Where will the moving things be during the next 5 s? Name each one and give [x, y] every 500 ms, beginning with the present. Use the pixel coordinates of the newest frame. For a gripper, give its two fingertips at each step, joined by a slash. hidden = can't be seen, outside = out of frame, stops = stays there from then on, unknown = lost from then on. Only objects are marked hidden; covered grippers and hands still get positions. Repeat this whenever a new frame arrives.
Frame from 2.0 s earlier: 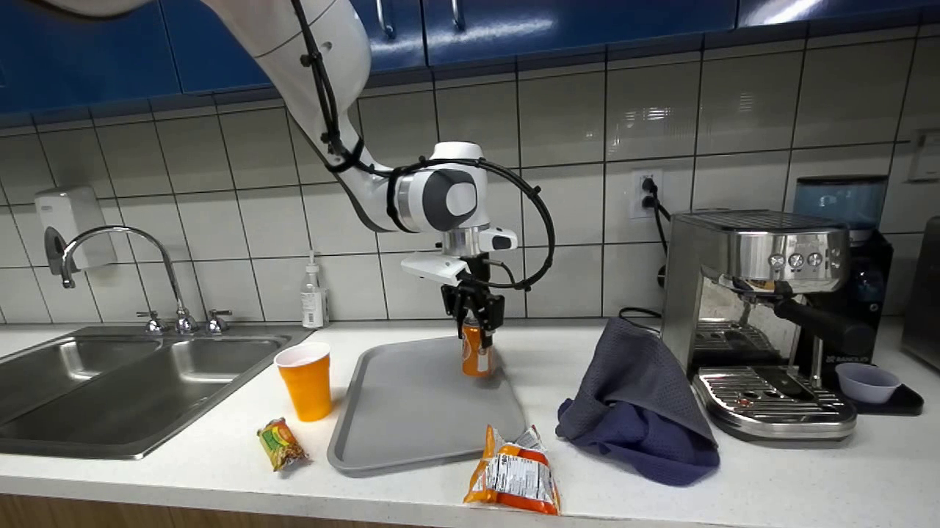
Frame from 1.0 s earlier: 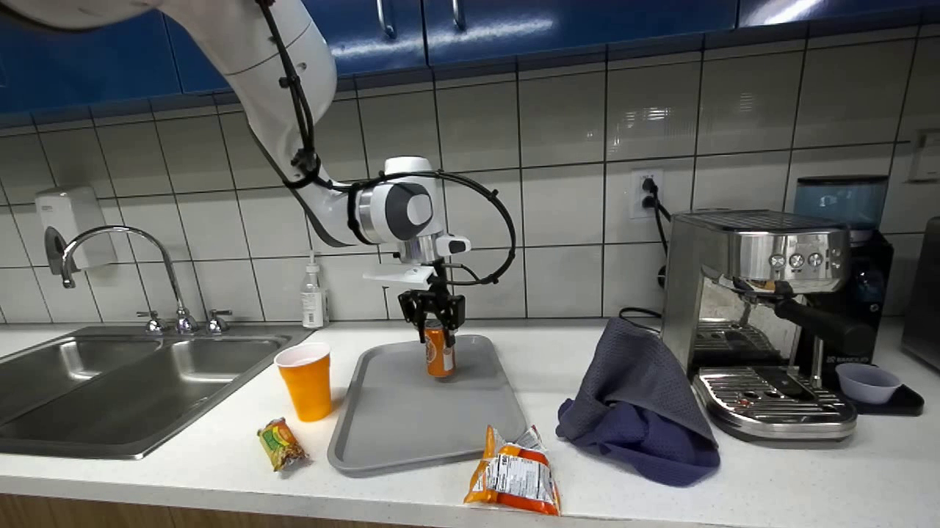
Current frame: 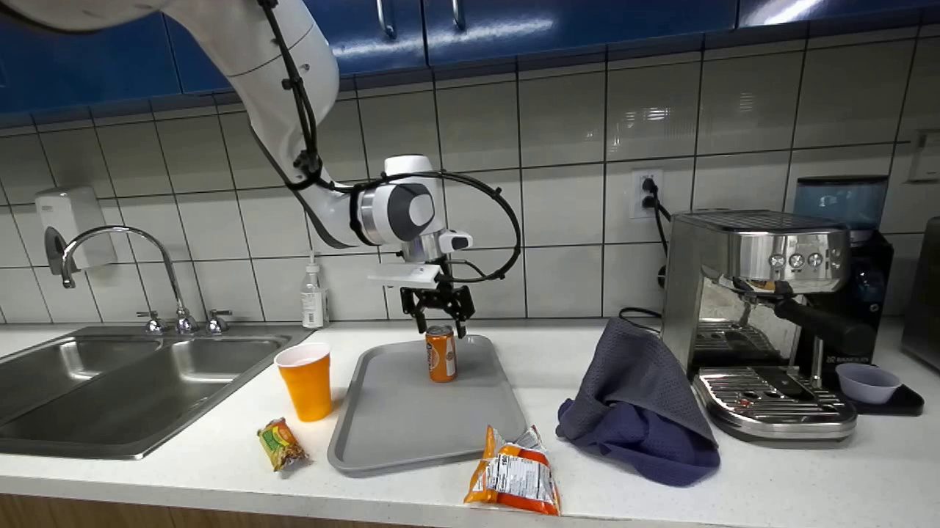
gripper: [462, 336]/[425, 334] [457, 325]/[419, 323] [434, 324]/[394, 322] [410, 326]/[366, 325] [381, 333]/[334, 334] [351, 340]/[301, 343] [340, 346]/[289, 351] [338, 356]/[287, 361] [344, 352]/[296, 357] [349, 359]/[303, 363] [341, 363]/[319, 365]

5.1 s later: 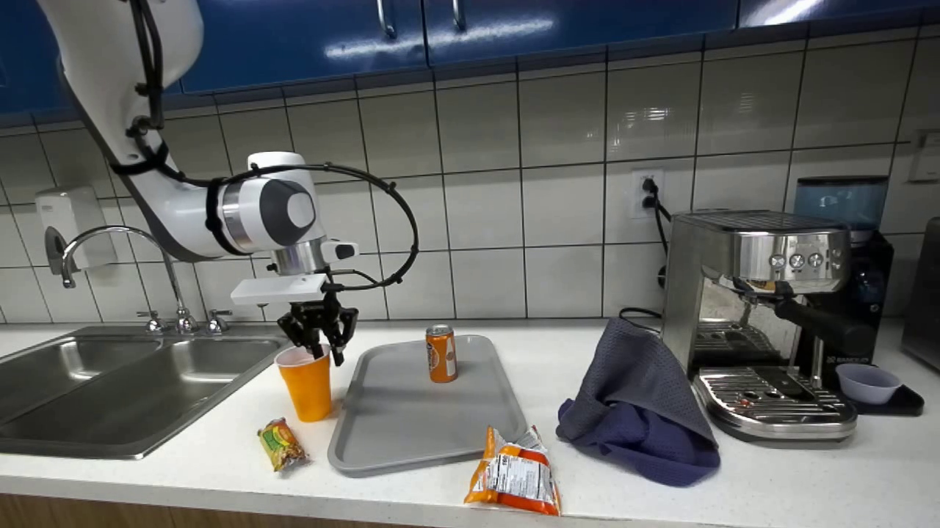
orange plastic cup: [305, 381] [311, 378] [313, 364] [318, 346] [345, 344] [370, 348] [378, 357] [382, 362] stops
gripper: [340, 363]/[321, 365] [333, 359]/[330, 359] [331, 344]/[329, 344] [337, 329]/[334, 329] [365, 327]/[362, 327] [391, 333]/[388, 332] [397, 342]/[395, 342] [408, 342]/[388, 339] [418, 331]/[377, 326] [408, 323]/[366, 318] [381, 323]/[336, 319]

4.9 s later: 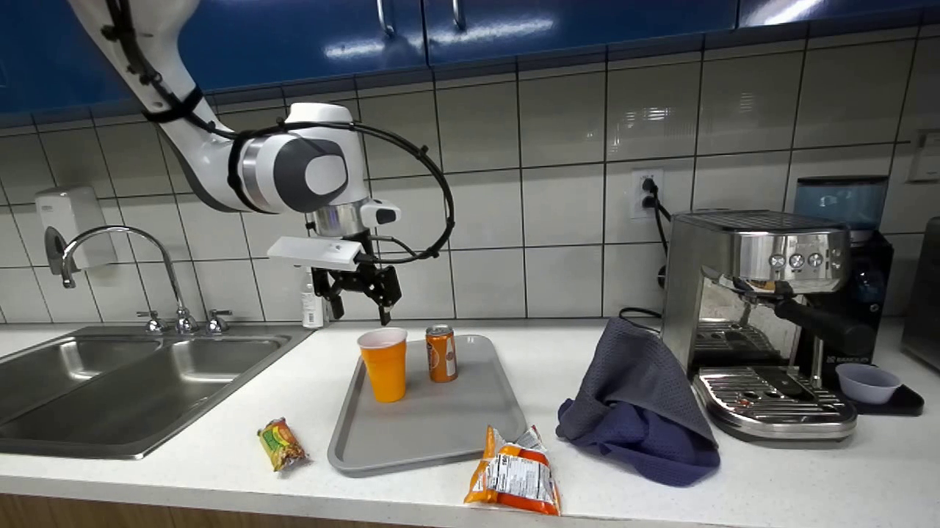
gripper: [385, 322]/[341, 318] [359, 326]/[311, 328] [332, 336]/[280, 340] [313, 347]/[261, 355] [299, 363]/[247, 373] [291, 385]/[237, 396] [283, 394]/[225, 409] [283, 393]/[225, 408] [283, 393]/[225, 409] [285, 391]/[225, 410] [298, 396]/[238, 417]

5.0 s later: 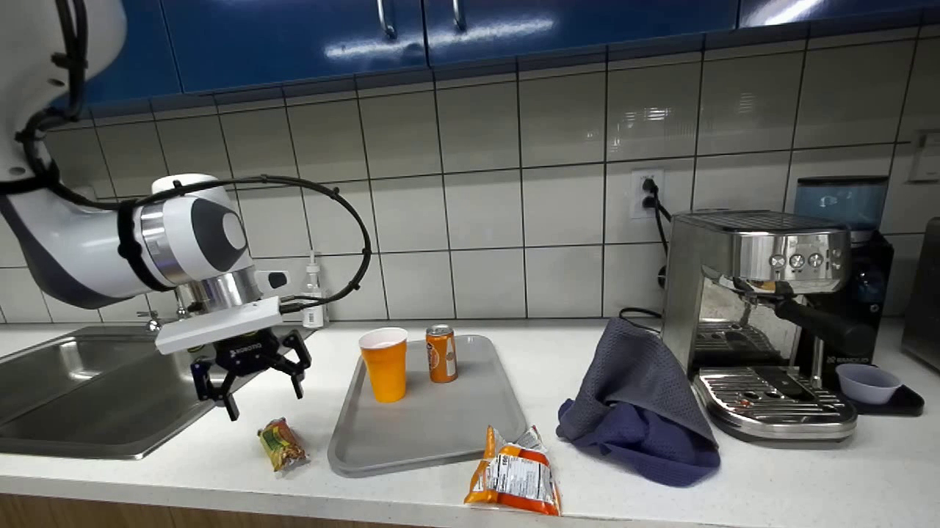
small green and yellow snack packet: [282, 444] [282, 444] [282, 444] [282, 444] [282, 444] [279, 444] [275, 436] [276, 425] [292, 421] [321, 421] [350, 422]
gripper: [298, 396]/[238, 417] [301, 408]/[242, 431] [301, 419]/[242, 443] [301, 425]/[242, 449] [301, 428]/[243, 452] [291, 442]/[264, 452] [286, 435]/[260, 445] [288, 420]/[262, 430] [303, 416]/[278, 427] [332, 417]/[306, 428] [362, 417]/[336, 428]

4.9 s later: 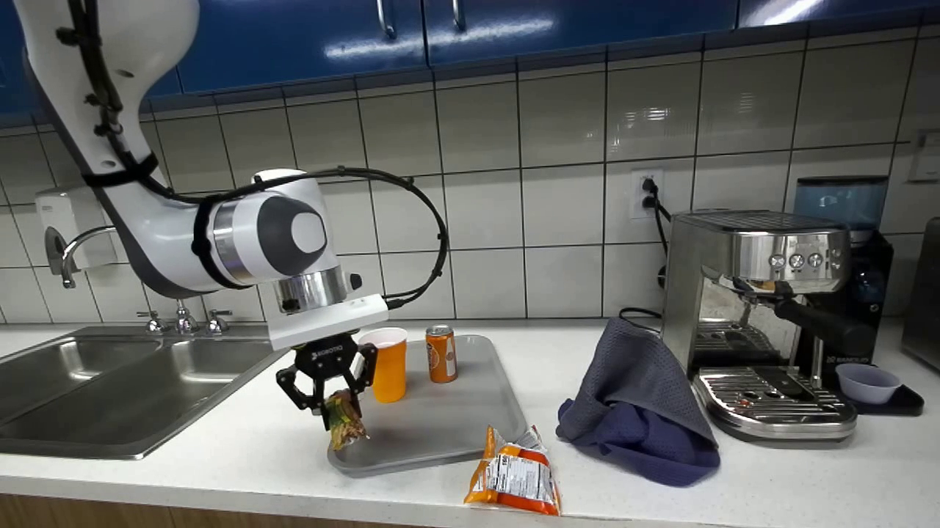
small green and yellow snack packet: [345, 421] [364, 425] [373, 429] [371, 434] [372, 438] [378, 437] [383, 436] stops
gripper: [355, 416]/[329, 427] [378, 421]/[351, 432] [388, 424]/[361, 434] [386, 429]/[359, 437] [387, 433]/[361, 440] [395, 432]/[370, 439] [398, 431]/[374, 438] [408, 420]/[363, 433] [415, 399]/[362, 415] [429, 393]/[375, 409] [458, 396]/[400, 412]

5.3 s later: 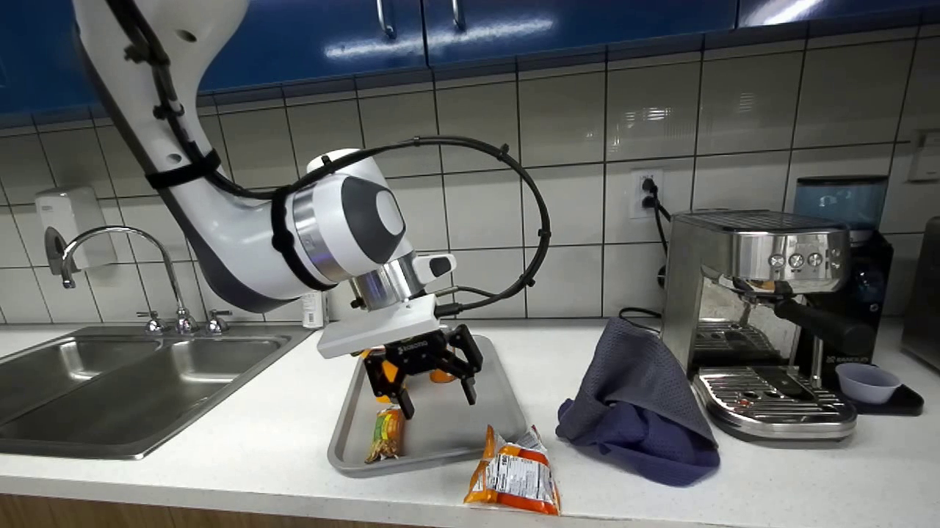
orange chip bag: [513, 472] [513, 472] [513, 472] [513, 472] [513, 472] [513, 472] [514, 473] [520, 474] [520, 468] [513, 449] [507, 431]
gripper: [470, 401]/[412, 417] [485, 417]/[426, 428] [502, 436]/[442, 440] [513, 457]/[453, 453] [522, 464]/[466, 452] [536, 462]/[480, 449] [541, 462]/[490, 449] [528, 463]/[508, 458] [514, 457]/[513, 457] [512, 447]/[511, 446] [511, 421]/[510, 421]

